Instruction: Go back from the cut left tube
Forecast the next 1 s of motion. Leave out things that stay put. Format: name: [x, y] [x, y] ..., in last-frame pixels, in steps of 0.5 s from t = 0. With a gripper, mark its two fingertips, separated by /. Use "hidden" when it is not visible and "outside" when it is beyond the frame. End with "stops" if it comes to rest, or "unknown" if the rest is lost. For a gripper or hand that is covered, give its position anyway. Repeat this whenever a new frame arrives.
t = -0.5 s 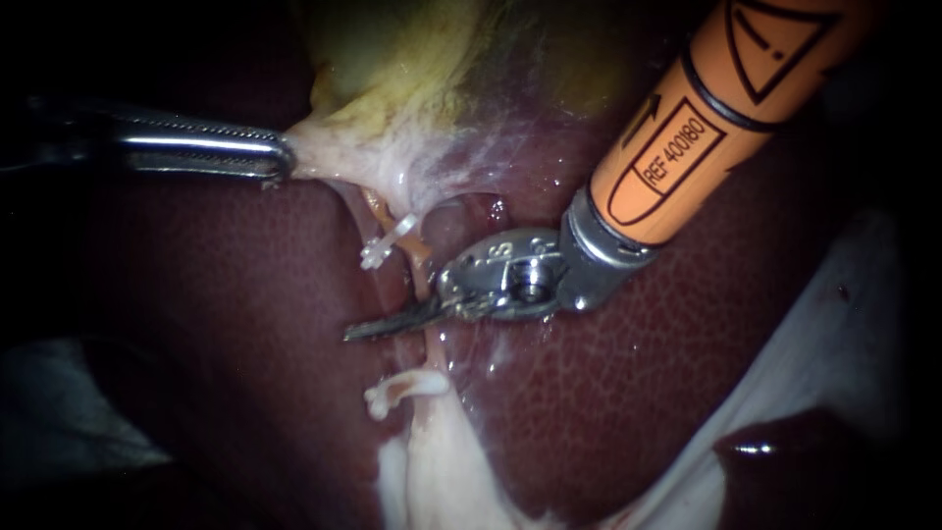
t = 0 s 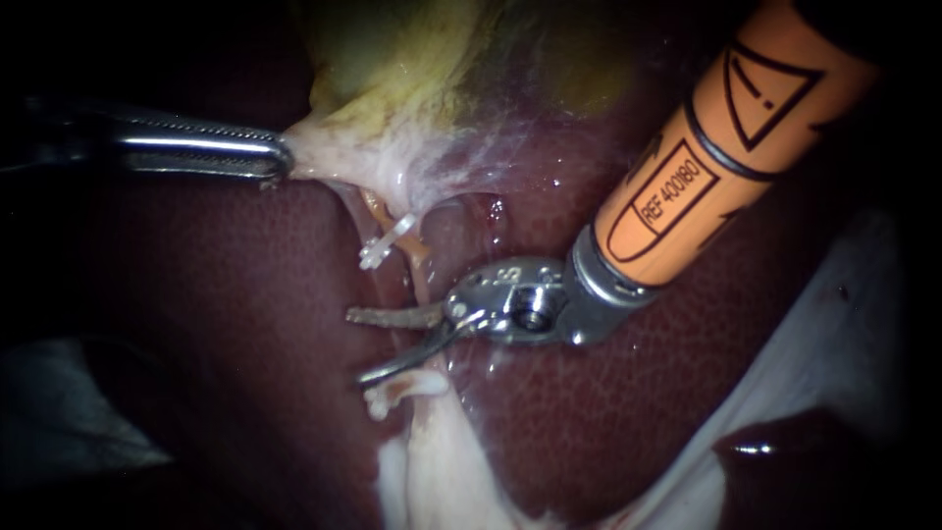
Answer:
right gripper: [347, 315]/[356, 384] [446, 314]/[459, 384] [599, 255]/[603, 342]

